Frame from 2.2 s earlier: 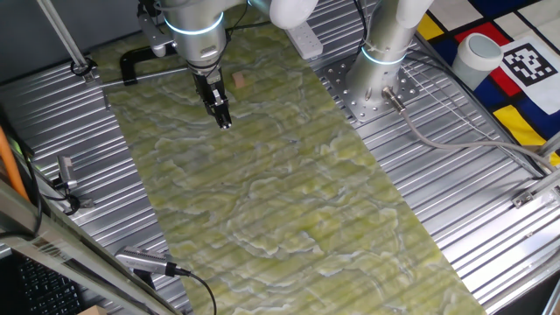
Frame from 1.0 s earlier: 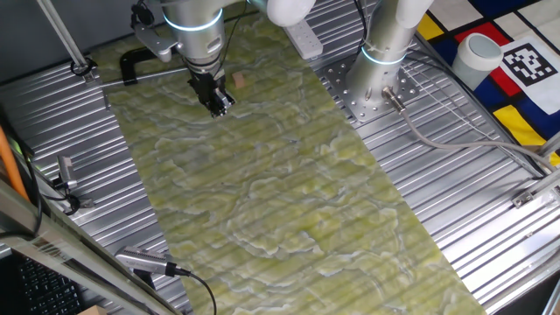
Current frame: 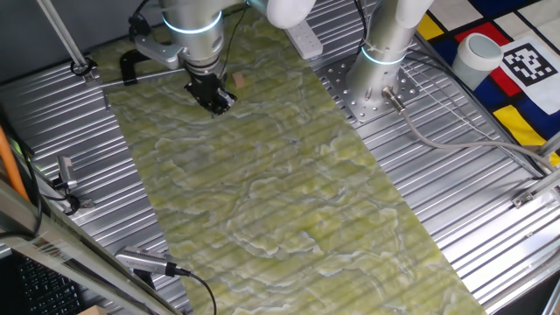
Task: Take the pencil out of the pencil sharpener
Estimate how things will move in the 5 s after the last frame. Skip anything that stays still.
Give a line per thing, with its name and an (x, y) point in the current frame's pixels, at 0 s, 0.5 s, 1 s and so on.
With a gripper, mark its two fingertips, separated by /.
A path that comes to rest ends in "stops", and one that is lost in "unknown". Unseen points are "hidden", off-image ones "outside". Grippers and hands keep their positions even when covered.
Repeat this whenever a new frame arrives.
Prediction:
gripper: (216, 116)/(216, 116) (207, 109)/(207, 109) (200, 95)/(200, 95) (200, 86)/(200, 86) (200, 86)/(200, 86) (200, 86)/(200, 86) (200, 86)/(199, 86) (204, 82)/(196, 84) (212, 76)/(198, 79) stops

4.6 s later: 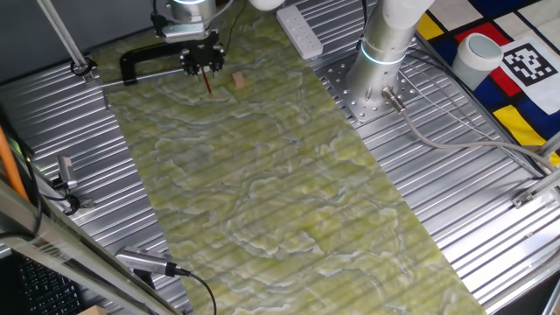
red pencil: (207, 81) (207, 81) (207, 81) (207, 81) (207, 81) (208, 82) (209, 84) (211, 91) (212, 99) (212, 107) (213, 110)
gripper: (213, 78)/(199, 80) (214, 79)/(200, 82) (214, 83)/(202, 85) (212, 85)/(205, 86) (213, 87)/(206, 88) (211, 88)/(208, 89) (211, 91)/(209, 91) (213, 96)/(211, 96) (214, 103)/(212, 103) (213, 107)/(211, 107) (216, 106)/(204, 107)

